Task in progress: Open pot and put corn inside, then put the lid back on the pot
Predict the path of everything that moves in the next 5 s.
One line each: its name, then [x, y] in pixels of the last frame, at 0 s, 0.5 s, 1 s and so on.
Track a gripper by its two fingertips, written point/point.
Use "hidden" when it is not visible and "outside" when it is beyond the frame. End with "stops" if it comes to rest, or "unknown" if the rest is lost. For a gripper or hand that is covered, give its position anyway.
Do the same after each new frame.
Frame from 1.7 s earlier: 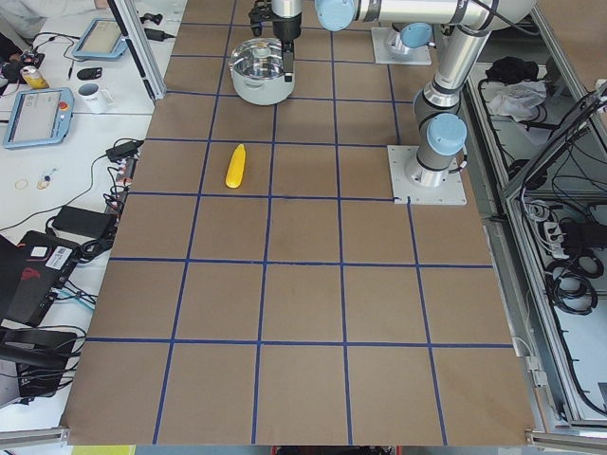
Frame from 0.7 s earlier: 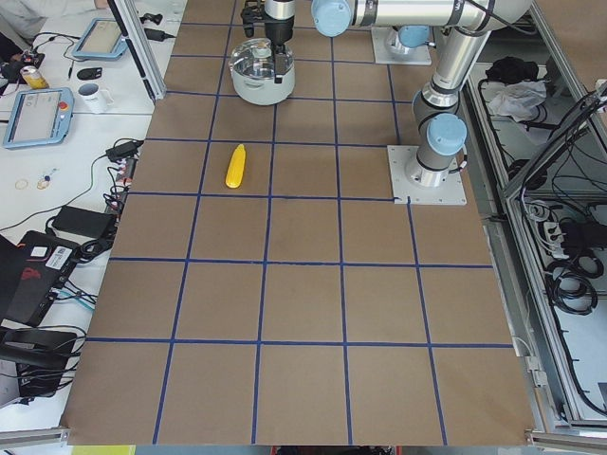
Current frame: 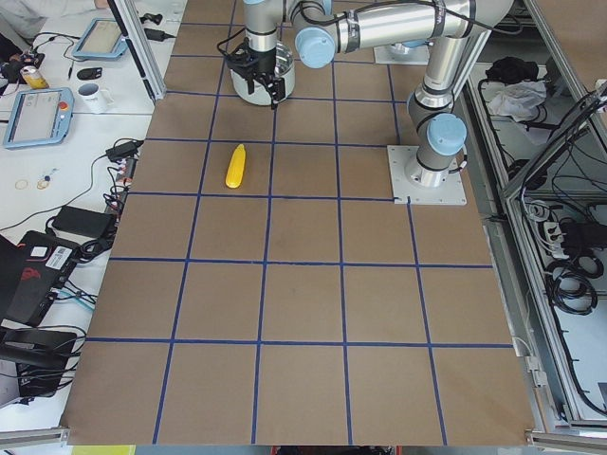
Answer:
yellow corn cob: [236, 166] [236, 166] [236, 166] [236, 166] [236, 166] [236, 166] [236, 166] [235, 166] [232, 165] [229, 151] [227, 133]
robot's left gripper: [274, 107]/[253, 93] [272, 130]/[246, 124] [268, 145]/[242, 143] [256, 158]/[231, 156] [254, 164]/[230, 163] [249, 169]/[225, 167] [250, 171]/[226, 169] [247, 174]/[223, 172] [240, 173]/[228, 172] [235, 162]/[223, 160] [231, 144]/[221, 142]
robot's right gripper: outside outside outside outside outside [248, 28]/[258, 18] [252, 44]/[261, 32] [253, 50]/[263, 38] [254, 52]/[263, 41] [257, 54]/[263, 46] [257, 52]/[262, 46]

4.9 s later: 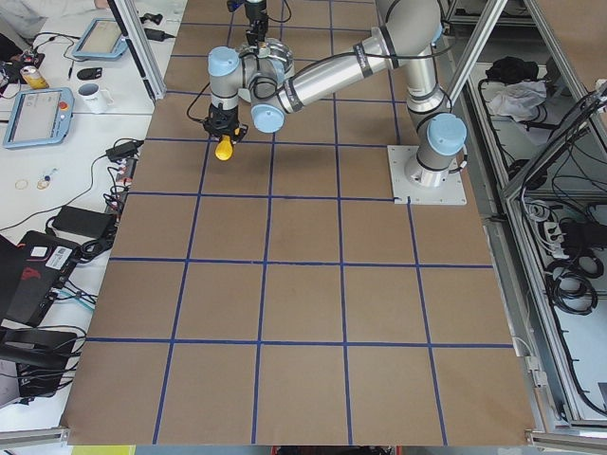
yellow corn cob: [226, 139] [229, 115] [233, 91] [240, 78] [248, 69] [256, 59] [258, 63] [260, 68] stops
glass pot lid: [262, 58] [266, 43] [270, 28] [276, 21] [282, 15] [289, 8] [289, 8] [289, 8] [287, 9] [283, 12] [271, 23]
robot's left gripper: [232, 149]/[222, 147] [230, 130]/[220, 127] [237, 97]/[227, 94] [249, 68]/[240, 65] [258, 57]/[250, 53] [261, 64]/[253, 60] [262, 68]/[254, 65] [273, 59]/[252, 49] [269, 61]/[251, 47] [255, 77]/[240, 59] [256, 83]/[245, 64]
robot's right gripper: [257, 54]/[262, 47] [258, 42]/[263, 35] outside outside outside outside outside outside outside outside [255, 19]/[257, 13]

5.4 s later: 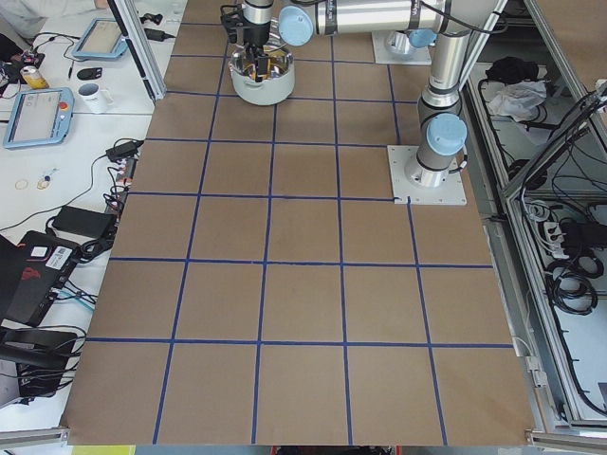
glass pot lid: [260, 34] [258, 50] [258, 55] [260, 57] stops
robot's left gripper: [259, 77]/[253, 60] [264, 71]/[261, 53] [266, 72]/[264, 55] [264, 80]/[265, 63] [267, 81]/[266, 64] [270, 83]/[267, 65] [271, 82]/[268, 65] stops
robot's right gripper: [252, 35]/[256, 30] [252, 45]/[256, 40] [254, 48]/[258, 43] [254, 50]/[258, 44] [255, 51]/[259, 45] [256, 51]/[260, 45] [256, 51]/[261, 45] [258, 53]/[263, 47] [258, 53]/[264, 46] [256, 43]/[263, 35] [268, 5]/outside

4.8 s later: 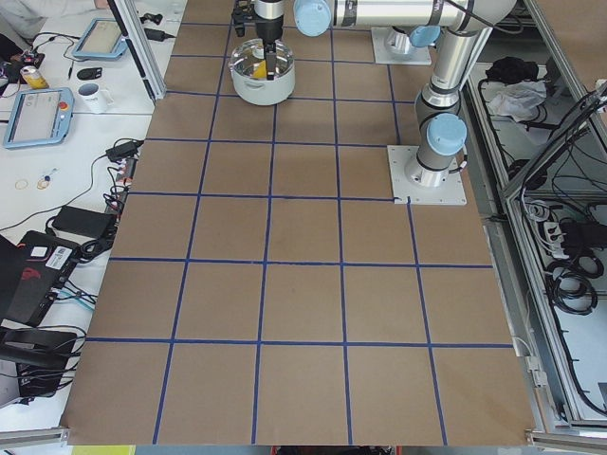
robot's right gripper: [260, 27]/[265, 17] outside outside outside outside outside stops

